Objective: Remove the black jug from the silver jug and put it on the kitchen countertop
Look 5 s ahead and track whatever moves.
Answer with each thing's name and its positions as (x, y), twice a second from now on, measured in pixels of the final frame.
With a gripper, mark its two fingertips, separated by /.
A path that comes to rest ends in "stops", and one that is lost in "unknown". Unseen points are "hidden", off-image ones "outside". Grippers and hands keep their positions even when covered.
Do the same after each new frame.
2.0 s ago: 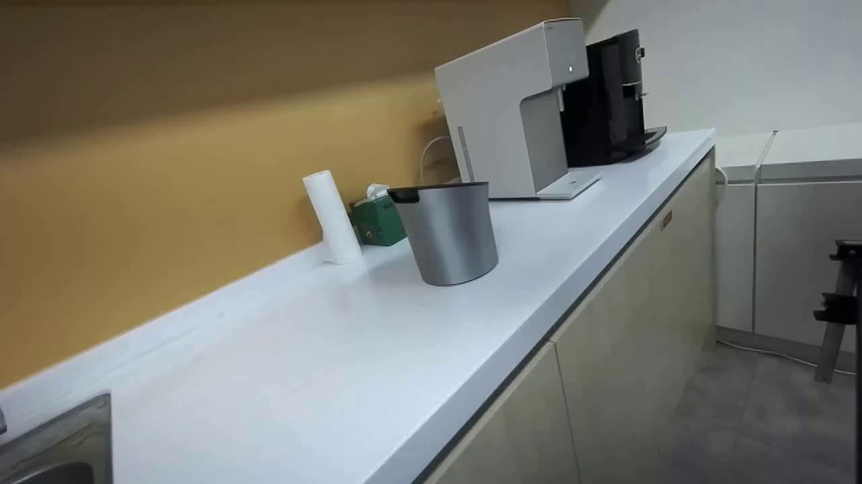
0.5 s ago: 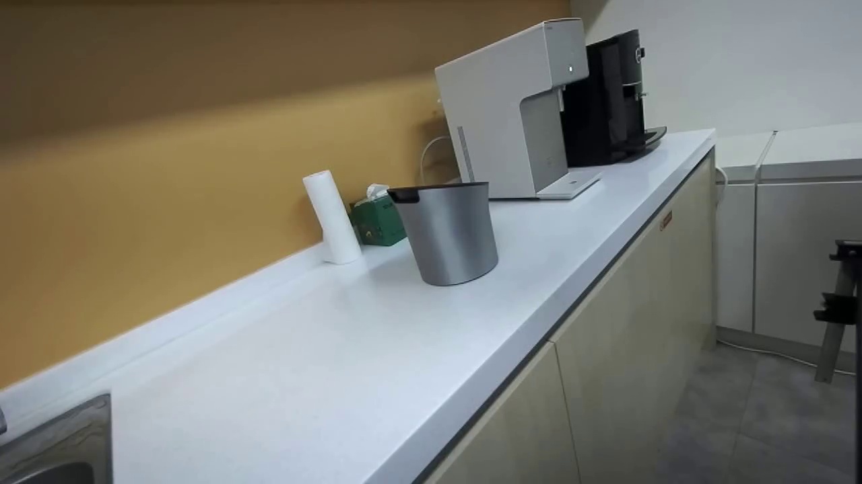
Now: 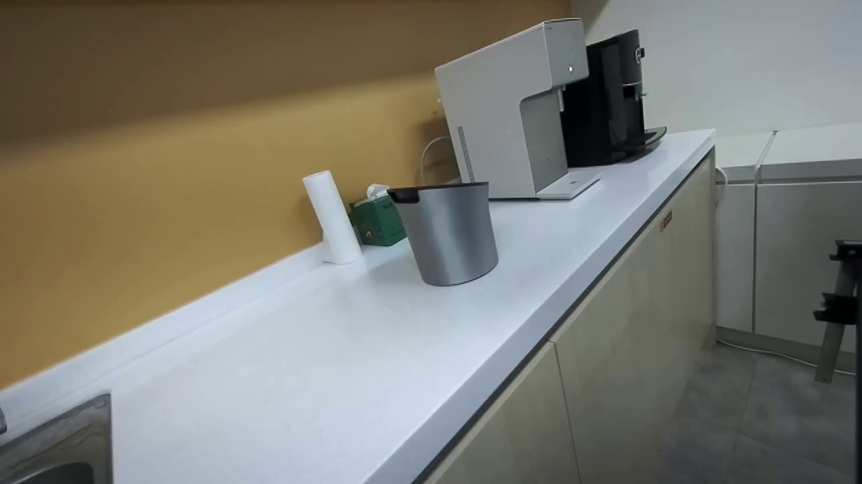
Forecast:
gripper: outside (652, 82)/(641, 63) (583, 164)/(570, 159) (491, 169)/(475, 172) (485, 142)/(460, 152) (462, 145)/(431, 158) (452, 157)/(415, 175) (446, 149)/(406, 166) (453, 168)/(413, 182) (456, 172)/(416, 185) (460, 177)/(420, 189)

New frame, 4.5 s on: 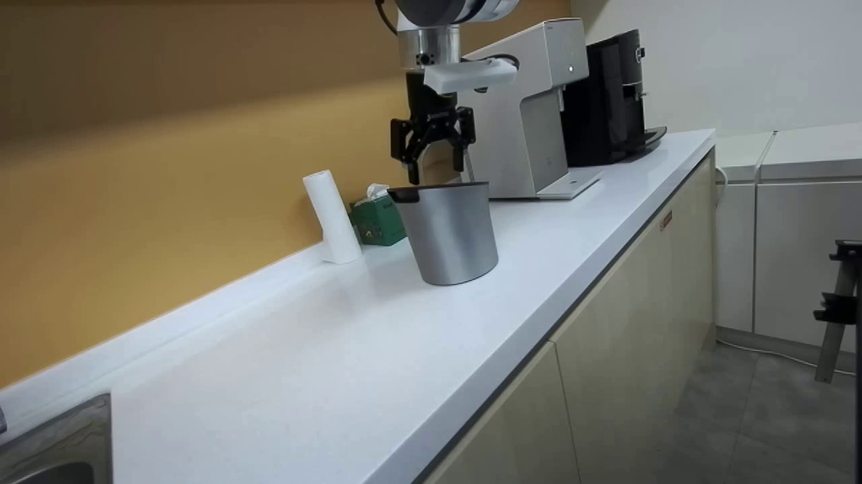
black jug: (446, 230) (446, 230) (446, 230) (446, 230) (446, 230) (446, 230) (437, 228) (426, 224) (406, 196) (383, 125) (406, 85)
silver jug: (447, 234) (447, 234) (447, 234) (447, 234) (447, 234) (448, 234) (441, 238) (432, 244) (424, 246) stops
gripper: (456, 172)/(416, 185) (461, 178)/(420, 190) (469, 188)/(428, 200) (471, 197)/(431, 210) (464, 197)/(426, 211) (459, 211)/(424, 226) (451, 217)/(434, 225) (433, 210)/(429, 212) (417, 187)/(413, 188) (394, 121)/(390, 122) (421, 82)/(417, 83)

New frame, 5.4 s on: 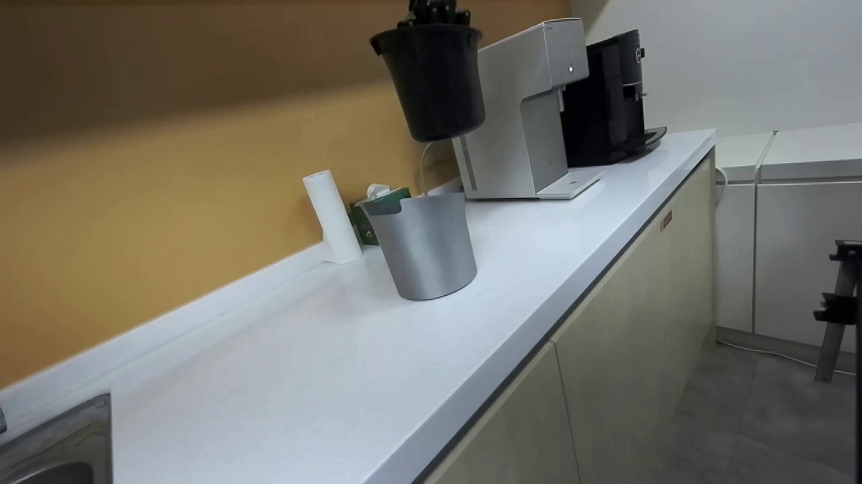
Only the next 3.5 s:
black jug: (434, 81) (458, 95) (489, 111) (505, 141) (524, 164) (539, 183) (541, 197) (539, 204)
gripper: (444, 81)/(440, 82) (469, 95)/(465, 96) (505, 105)/(501, 107) (516, 133)/(512, 134) (534, 155)/(530, 156) (553, 174)/(549, 176) (555, 188)/(551, 189) (553, 184)/(533, 189)

